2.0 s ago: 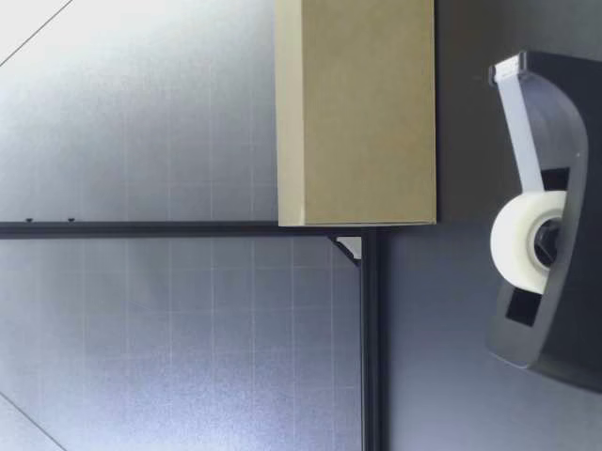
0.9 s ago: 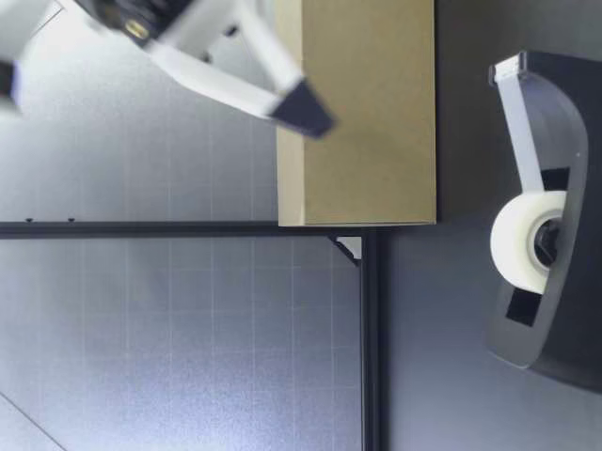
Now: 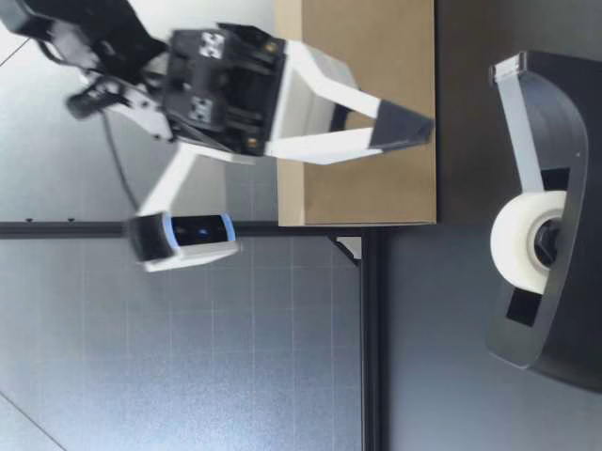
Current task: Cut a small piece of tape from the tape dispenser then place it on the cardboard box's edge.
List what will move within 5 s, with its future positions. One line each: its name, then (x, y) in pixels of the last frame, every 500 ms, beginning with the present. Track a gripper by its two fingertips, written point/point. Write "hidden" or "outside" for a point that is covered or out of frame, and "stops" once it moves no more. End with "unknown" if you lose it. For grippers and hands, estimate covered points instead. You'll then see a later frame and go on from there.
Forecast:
small piece of translucent tape: (516, 116) (516, 116) (516, 116) (516, 116) (495, 128) (488, 60) (493, 35) (504, 14) (543, 11) (341, 97) (236, 175)
left gripper: (432, 130)/(397, 143) (481, 142)/(450, 167) (508, 126)/(509, 142) (522, 126)/(519, 130) (498, 136)/(495, 139) (490, 70)/(487, 74) (496, 44)/(493, 48) (508, 23)/(505, 27) (544, 22)/(540, 26) (339, 110)/(336, 109) (232, 187)/(232, 185)

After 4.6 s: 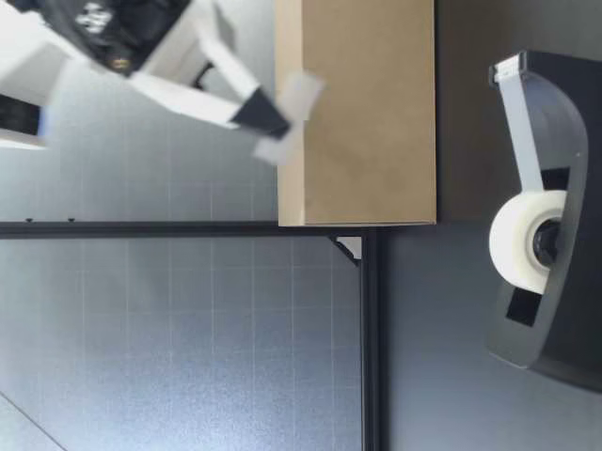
small piece of translucent tape: (289, 118) (223, 189) (186, 235) (194, 244) (200, 250) (203, 252) (207, 254) (225, 238) (262, 221) (284, 218) (295, 220)
left gripper: (286, 132)/(283, 130) (219, 201)/(219, 198) (182, 247)/(184, 244) (190, 257)/(192, 253) (198, 261)/(198, 254) (205, 256)/(203, 240) (213, 252)/(208, 226) (179, 173)/(181, 169) (196, 175)/(198, 172) (251, 189)/(253, 186) (279, 206)/(281, 203)
right gripper: outside outside (172, 314)/(185, 311) (178, 286)/(186, 286) (183, 269)/(187, 271) (186, 269)/(190, 271) (189, 269)/(192, 271) (210, 251)/(216, 252) (252, 232)/(258, 235) (274, 228)/(279, 231) (291, 234)/(296, 236)

